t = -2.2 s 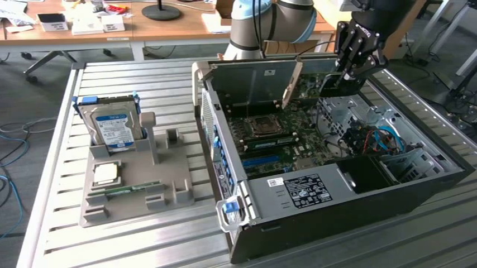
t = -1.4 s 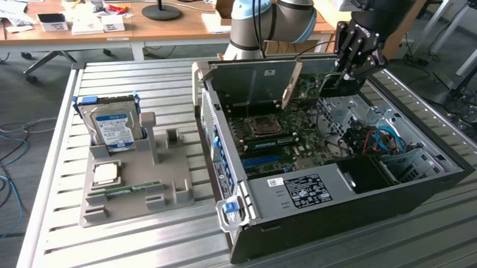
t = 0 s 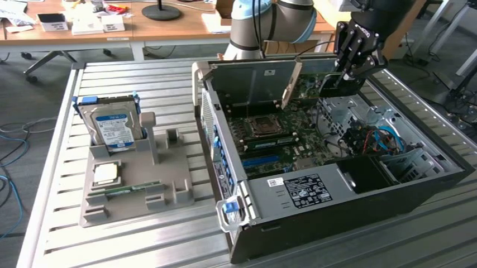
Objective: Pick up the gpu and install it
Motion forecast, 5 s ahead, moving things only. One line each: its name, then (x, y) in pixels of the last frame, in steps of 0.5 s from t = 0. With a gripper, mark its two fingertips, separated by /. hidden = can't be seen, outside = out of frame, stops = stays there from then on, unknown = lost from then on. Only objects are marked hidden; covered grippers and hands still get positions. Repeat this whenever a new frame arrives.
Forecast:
graphics card with metal bracket: (324, 85) (324, 86) (322, 87) (320, 89) (318, 90) (316, 92) (315, 95) (314, 97) stops
gripper: (336, 80)/(339, 86) (335, 80)/(339, 86) (334, 81)/(337, 87) (332, 83)/(335, 89) (329, 85)/(333, 91) (327, 88)/(331, 94) (326, 90)/(330, 96) (325, 92)/(328, 97) stops

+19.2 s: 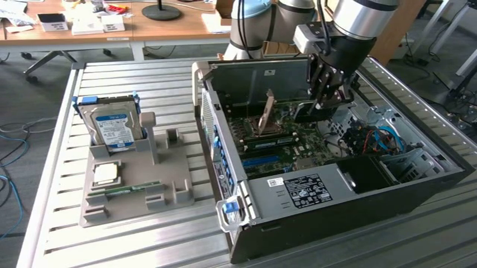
graphics card with metal bracket: (299, 112) (298, 113) (296, 114) (294, 116) (293, 118) (291, 120) (289, 122) (288, 124) (286, 127) stops
gripper: (310, 107)/(313, 113) (309, 108)/(312, 114) (307, 109)/(310, 116) (305, 111)/(308, 117) (303, 114)/(306, 120) (301, 116)/(304, 122) (300, 117)/(303, 123) (299, 119)/(302, 126) (298, 121)/(301, 128) stops

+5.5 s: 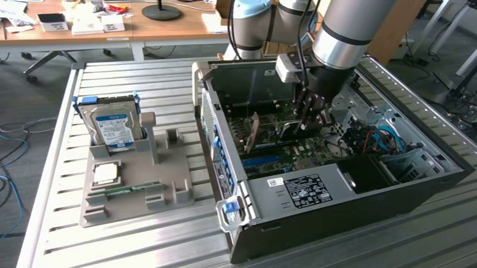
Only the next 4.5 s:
graphics card with metal bracket: (284, 132) (284, 132) (282, 133) (280, 134) (278, 135) (277, 136) (275, 137) stops
gripper: (296, 126)/(299, 132) (295, 126)/(298, 133) (294, 127)/(297, 133) (292, 128)/(295, 135) (290, 131)/(293, 137) (288, 132)/(291, 138) (286, 133)/(289, 139) (284, 133)/(287, 140) stops

